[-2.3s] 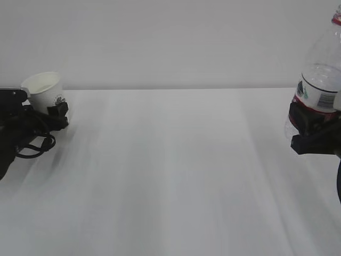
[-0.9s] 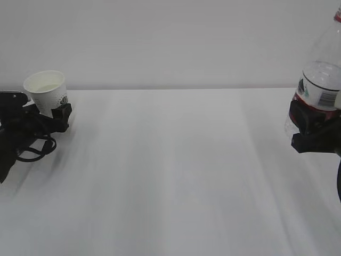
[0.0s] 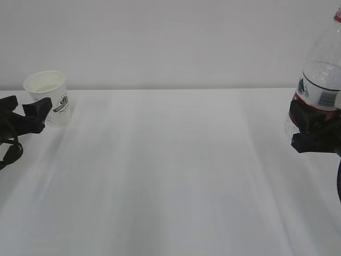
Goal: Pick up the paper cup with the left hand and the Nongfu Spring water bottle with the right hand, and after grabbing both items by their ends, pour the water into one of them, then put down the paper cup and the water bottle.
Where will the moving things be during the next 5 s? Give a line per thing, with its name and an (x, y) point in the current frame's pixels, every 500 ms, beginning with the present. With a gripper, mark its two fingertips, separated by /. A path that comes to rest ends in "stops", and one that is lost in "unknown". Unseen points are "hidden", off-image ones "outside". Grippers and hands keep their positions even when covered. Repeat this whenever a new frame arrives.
clear water bottle with red label: (319, 82) (319, 83) (321, 85) (328, 78) (316, 55) (295, 57) (278, 62) (271, 67) (263, 72) (262, 75) (260, 79)
robot's left gripper: (21, 100)/(50, 102) (10, 108)/(39, 110) (1, 103)/(30, 105) (4, 102)/(33, 105) (4, 102)/(33, 105) (9, 103)/(37, 106) stops
robot's right gripper: (294, 110)/(319, 102) (294, 111)/(319, 104) (296, 113)/(321, 106) (303, 106)/(329, 101) (292, 85)/(317, 80) (272, 87)/(294, 83) (259, 88)/(279, 84) (250, 90)/(269, 87) (246, 91)/(264, 87) (245, 94)/(263, 91) (243, 99)/(261, 96)

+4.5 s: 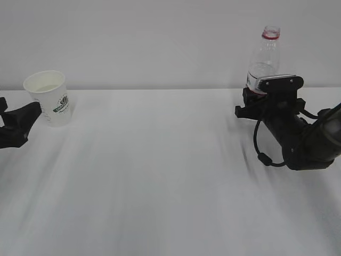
robot's left gripper: (10, 103)/(38, 107) (10, 103)/(37, 106) (11, 103)/(38, 107) (11, 103)/(38, 107) (11, 103)/(38, 107) (9, 100)/(36, 103) outside/(7, 72) outside outside outside outside
robot's right gripper: (245, 94)/(263, 91) (243, 99)/(261, 95) (240, 99)/(266, 94) (239, 97)/(265, 92) (244, 102)/(271, 98) (258, 96)/(288, 91) (276, 81)/(310, 75) (296, 72)/(333, 66) (313, 64)/outside (335, 63)/outside outside

